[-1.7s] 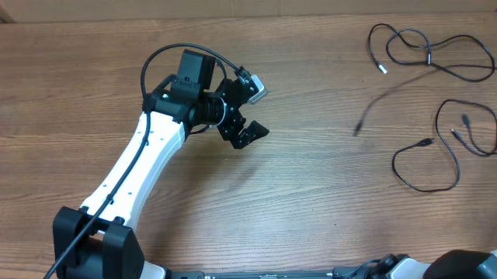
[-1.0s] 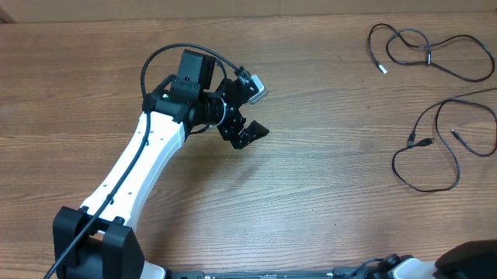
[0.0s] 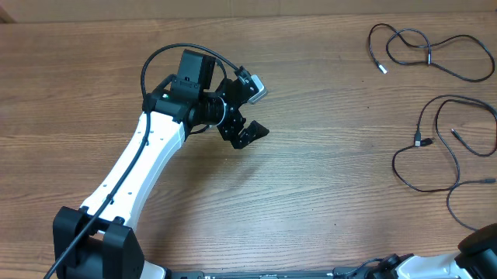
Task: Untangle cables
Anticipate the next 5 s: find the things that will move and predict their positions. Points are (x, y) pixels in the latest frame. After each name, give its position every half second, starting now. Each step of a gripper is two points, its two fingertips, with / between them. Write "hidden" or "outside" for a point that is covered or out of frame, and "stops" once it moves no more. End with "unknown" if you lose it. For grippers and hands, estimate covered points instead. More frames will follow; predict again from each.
robot's left gripper: (248, 102)/(266, 131) (248, 102)/(266, 131) (248, 102)/(266, 132) (248, 102)/(266, 131) (248, 102)/(266, 131) (245, 104)/(265, 133) (231, 83)/(260, 114) (201, 89)/(239, 121) (157, 117)/(201, 141) (148, 140)/(192, 156) (144, 153)/(187, 163)
robot's right gripper: outside (474, 71)/outside (368, 60)/(401, 67) (331, 66)/(364, 68) stops

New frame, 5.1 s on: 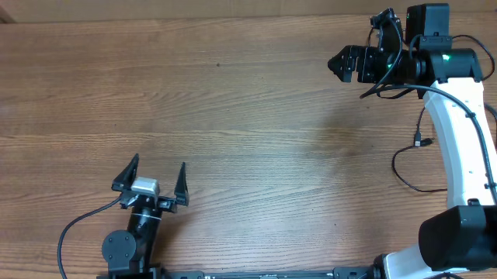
robot's left gripper: (139, 156)/(182, 163) (130, 164)/(172, 163) stops
robot's right gripper: (331, 66)/(365, 68) (331, 66)/(365, 68) (331, 66)/(365, 68) (331, 66)/(365, 68) (331, 66)/(365, 68) (332, 67)/(365, 68) (329, 67)/(366, 62) (332, 100)/(371, 85) (330, 149)/(368, 132) (329, 165)/(365, 147) (329, 172)/(366, 154)

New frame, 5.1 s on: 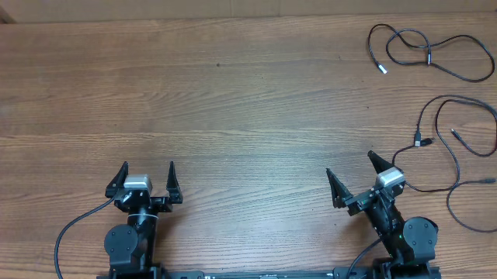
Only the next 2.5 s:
robot's right gripper: (330, 172)/(367, 154) (335, 168)/(375, 152) (341, 164)/(381, 152) stops

